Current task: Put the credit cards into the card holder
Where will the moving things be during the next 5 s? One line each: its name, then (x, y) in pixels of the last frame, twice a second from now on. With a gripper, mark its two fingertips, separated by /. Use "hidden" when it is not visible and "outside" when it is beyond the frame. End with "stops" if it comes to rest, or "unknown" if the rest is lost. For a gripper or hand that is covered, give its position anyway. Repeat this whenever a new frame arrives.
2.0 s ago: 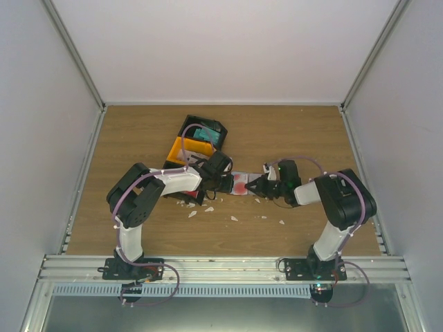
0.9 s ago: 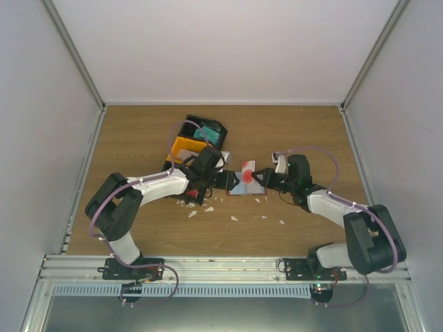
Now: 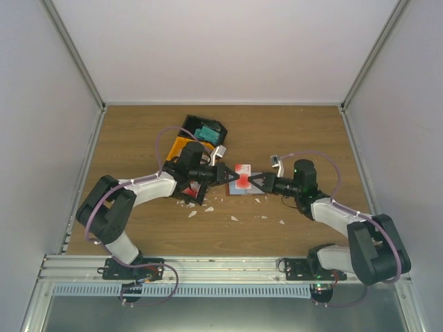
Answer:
robot's right gripper: (249, 179)/(249, 179) (259, 180)/(269, 183) (260, 184)/(272, 186) (261, 184)/(271, 185) (261, 184)/(271, 185) (261, 183)/(270, 184) stops

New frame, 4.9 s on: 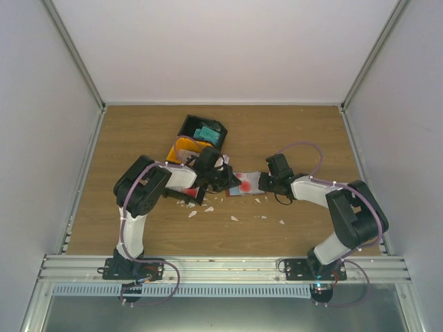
white credit card with red circles: (244, 183) (248, 183) (253, 183) stops
black and orange row of card bins: (195, 159) (195, 159) (195, 159) (195, 159) (195, 159) (195, 159) (195, 159) (190, 157) (180, 154) stops
robot's left gripper: (240, 183)/(240, 183) (244, 183)/(245, 183) (250, 183)/(251, 182) (243, 185)/(253, 182) (233, 181)/(247, 180) (220, 184)/(230, 184) (222, 186)/(232, 186) (215, 182)/(229, 181) (199, 180)/(218, 176) (213, 180)/(231, 178) (222, 184)/(234, 181)

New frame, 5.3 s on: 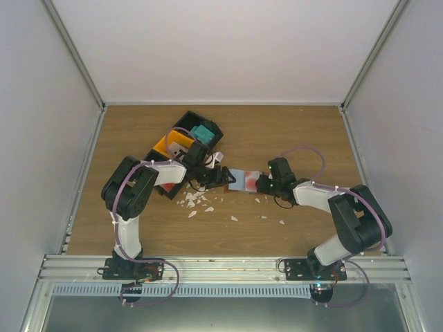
robot's left gripper: (224, 184)/(236, 181) (231, 184)/(240, 178) (235, 182)/(244, 175) (241, 175)/(248, 169) (250, 176)/(258, 172) (250, 178)/(258, 175) (245, 181)/(253, 179) (235, 179)/(246, 178) (233, 183)/(244, 181) (232, 183)/(240, 182) (232, 183)/(238, 182)
robot's right gripper: (256, 183)/(264, 185) (253, 183)/(262, 185) (252, 182)/(260, 185) (252, 182)/(260, 184) (253, 185)/(261, 187) (264, 181)/(272, 184) (260, 178)/(262, 179) (259, 170)/(266, 172) (254, 178)/(254, 178) (251, 180)/(251, 180) (257, 177)/(263, 178)

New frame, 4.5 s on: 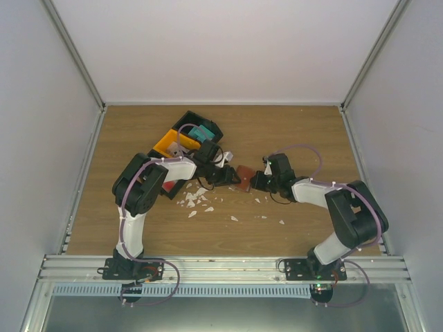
brown leather card holder: (244, 178) (245, 178) (245, 176) (243, 173) stops
robot's left gripper: (232, 183)/(240, 182) (232, 182)/(237, 182) (232, 183)/(239, 182) (232, 183)/(236, 183) (232, 183)/(235, 182) (231, 181)/(233, 181) (231, 181)/(232, 181) (231, 180)/(234, 180) (226, 176)/(235, 176) (225, 168)/(236, 169) (225, 166)/(234, 167)
robot's right gripper: (251, 180)/(251, 180) (257, 177)/(264, 178) (256, 185)/(262, 186) (252, 178)/(258, 178) (254, 174)/(259, 175) (249, 171)/(255, 171) (254, 164)/(260, 164) (258, 163)/(266, 164) (252, 164)/(261, 165) (246, 163)/(256, 163) (252, 164)/(262, 164)

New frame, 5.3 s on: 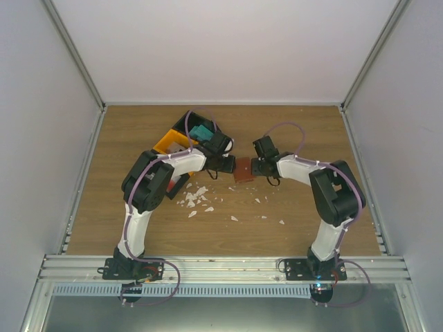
robot's left gripper: (226, 166)/(234, 167) (231, 166)/(239, 167) (233, 167)/(235, 167) (233, 167)/(235, 167) (233, 167)/(235, 167) (234, 167)/(235, 167) (235, 172)/(241, 173) (235, 173)/(241, 174) (233, 176)/(240, 177) (232, 179)/(238, 180) (232, 180)/(237, 180)
robot's right gripper: (256, 168)/(264, 168) (250, 174)/(259, 173) (249, 174)/(259, 173) (244, 173)/(257, 171) (240, 172)/(253, 170) (256, 172)/(266, 172) (258, 171)/(265, 172) (259, 172)/(265, 173) (261, 173)/(262, 174) (257, 170)/(258, 170) (252, 172)/(252, 172)

